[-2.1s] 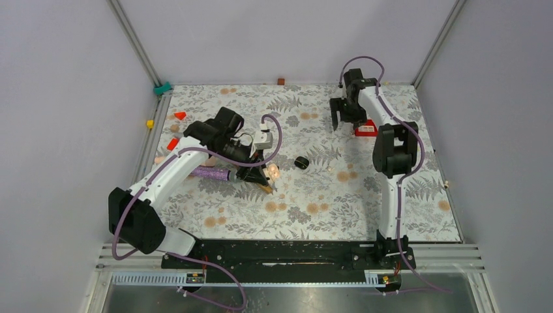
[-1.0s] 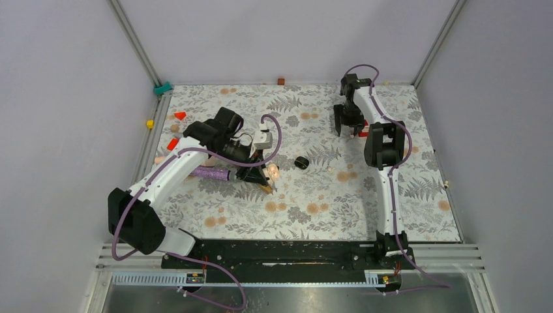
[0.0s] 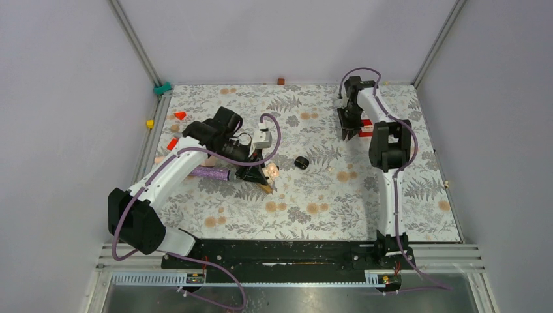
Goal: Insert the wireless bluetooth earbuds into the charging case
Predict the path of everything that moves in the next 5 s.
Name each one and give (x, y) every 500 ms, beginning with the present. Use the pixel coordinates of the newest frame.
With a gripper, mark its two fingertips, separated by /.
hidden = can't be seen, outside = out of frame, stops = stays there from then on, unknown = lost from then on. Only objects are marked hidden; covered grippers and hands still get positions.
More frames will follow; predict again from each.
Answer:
robot's right gripper: (343, 139)/(348, 139) (329, 143)/(339, 140) (339, 132)/(346, 131) (341, 137)/(350, 134) (343, 138)/(347, 137) (320, 154)/(324, 152) (319, 158)/(331, 148) (324, 153)/(337, 145) (323, 156)/(336, 150) (324, 153)/(335, 150) (321, 150)/(331, 148)

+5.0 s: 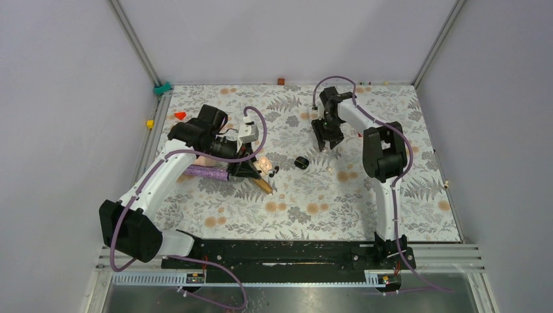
robot's left gripper: (262, 171)/(262, 176) (261, 171)/(261, 176) (261, 170)/(261, 175) (261, 170)/(261, 175) (261, 170)/(261, 175) (264, 164)/(264, 169) (269, 163)/(269, 168) (271, 170)/(271, 175) stops
robot's right gripper: (320, 151)/(330, 148) (319, 154)/(328, 152) (322, 153)/(330, 151) (323, 151)/(328, 150) (324, 150)/(327, 149) (317, 136)/(321, 134) (298, 164)/(300, 161) (288, 170)/(290, 168) (284, 173)/(287, 171) (301, 157)/(304, 154) (308, 140)/(311, 136)

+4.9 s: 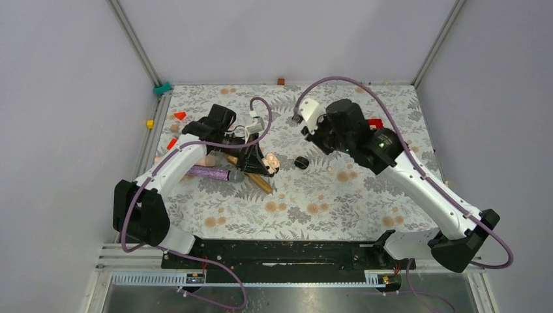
pale pink charging case: (271, 162) hidden hidden hidden hidden hidden hidden hidden (250, 145) (240, 140) (223, 143)
robot's left gripper: (270, 169)/(270, 173) (269, 164)/(269, 167) (267, 162)/(267, 165) (267, 162)/(267, 165) (267, 162)/(267, 165) (266, 164)/(266, 167) (265, 164)/(265, 166) (264, 164)/(264, 168) (256, 158)/(256, 161) (242, 147)/(242, 151) (220, 148)/(221, 153)
robot's right gripper: (311, 138)/(314, 134) (288, 153)/(290, 149) (282, 157)/(283, 152) (278, 157)/(279, 153) (276, 159)/(277, 155) (275, 162)/(276, 158) (274, 161)/(276, 156) (272, 161)/(276, 153) (291, 154)/(307, 129) (296, 171)/(310, 149) (287, 195)/(300, 175)

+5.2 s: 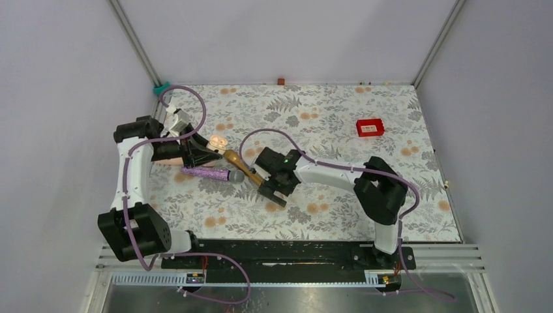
pale pink charging case: (218, 144) (218, 144) (218, 144) (218, 144) (218, 144) (218, 143) (218, 143) (218, 143) (234, 148) (251, 158) (265, 169)
robot's left gripper: (221, 149)/(222, 154) (221, 149)/(222, 154) (221, 149)/(222, 154) (221, 149)/(222, 154) (221, 149)/(222, 154) (221, 149)/(222, 154) (221, 149)/(222, 154) (221, 149)/(222, 153) (235, 153)/(235, 157) (254, 162)/(254, 167) (271, 179)/(270, 184)
robot's right gripper: (283, 201)/(294, 181) (285, 195)/(295, 174) (293, 184)/(304, 163) (286, 180)/(293, 165) (285, 192)/(290, 177) (286, 187)/(290, 177) (287, 183)/(288, 180) (283, 173)/(285, 170) (289, 174)/(290, 171) (292, 186)/(293, 183) (292, 188)/(292, 184)

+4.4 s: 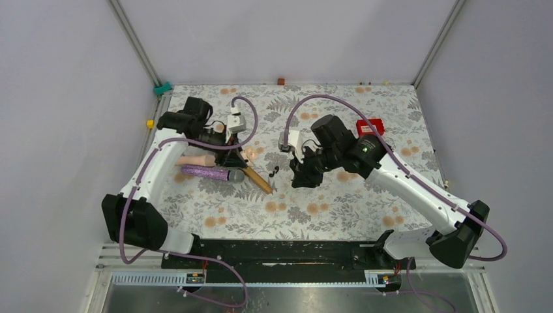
pale pink charging case: (247, 156) (261, 166) (274, 177) (274, 182) (273, 183) hidden hidden hidden hidden hidden hidden
robot's left gripper: (248, 160)/(248, 165) (270, 178)/(269, 183) (272, 183)/(270, 188) (271, 189)/(269, 194) (269, 189)/(267, 193) (269, 187)/(267, 190) (271, 188)/(268, 191) (273, 192)/(271, 195) stops
robot's right gripper: (293, 185)/(293, 181) (293, 186)/(293, 183) (290, 188)/(290, 185) (290, 191)/(290, 187) (293, 193)/(294, 189) (294, 194)/(294, 190) (285, 198)/(284, 194) stops

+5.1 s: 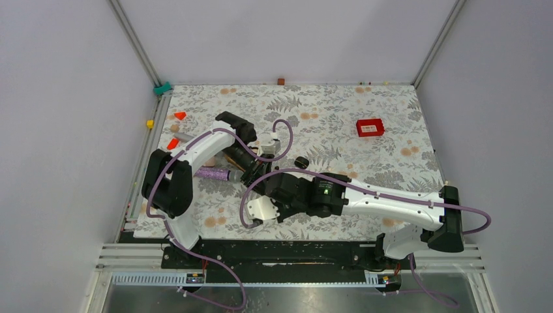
robot's left gripper: (273, 194)/(271, 197) (273, 195)/(271, 198) (273, 196)/(271, 199) (273, 196)/(270, 200) (273, 195)/(270, 199) (273, 196)/(270, 199) (272, 192)/(269, 195) (270, 188)/(267, 192) (266, 185)/(263, 189) (262, 180)/(260, 185) (258, 180)/(256, 186)
robot's right gripper: (286, 198)/(285, 195) (285, 199)/(283, 195) (284, 200)/(283, 196) (283, 199)/(282, 195) (281, 197)/(279, 190) (282, 198)/(278, 184) (280, 194)/(278, 180) (273, 184)/(274, 166) (269, 179)/(272, 160) (271, 174)/(277, 155) (270, 169)/(276, 153)

